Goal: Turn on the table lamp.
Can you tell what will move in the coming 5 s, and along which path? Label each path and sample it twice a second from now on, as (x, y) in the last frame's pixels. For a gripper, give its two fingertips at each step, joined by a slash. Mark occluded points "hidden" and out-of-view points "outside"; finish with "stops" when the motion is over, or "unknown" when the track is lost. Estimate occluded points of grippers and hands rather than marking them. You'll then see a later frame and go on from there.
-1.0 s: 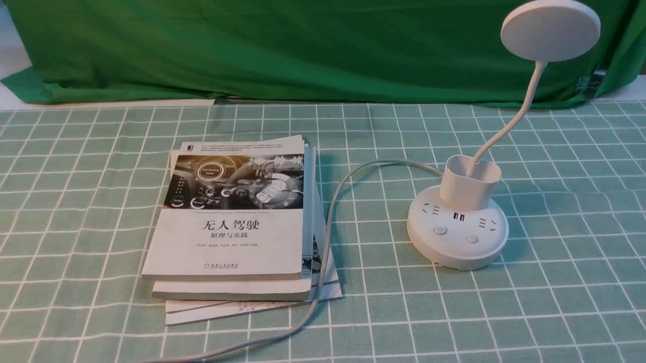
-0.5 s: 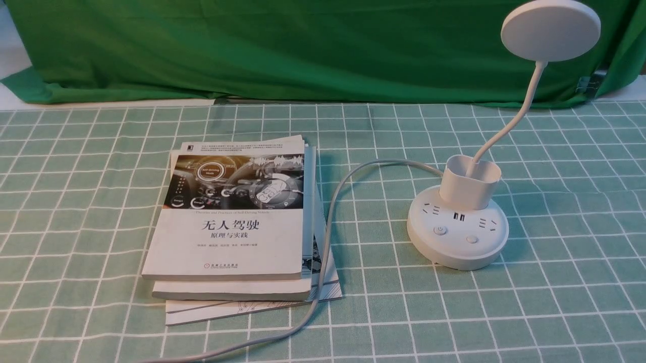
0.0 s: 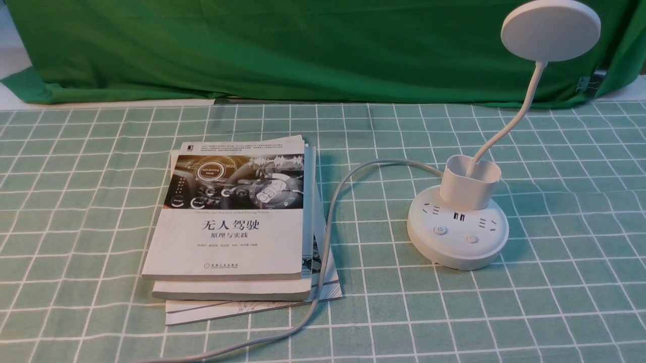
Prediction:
robot's right gripper: outside outside outside outside outside (494, 217)/(497, 216) (476, 236)/(478, 234) (472, 243)/(474, 242) (467, 245)/(470, 243) (489, 229)/(492, 228) (638, 201)/(645, 199)

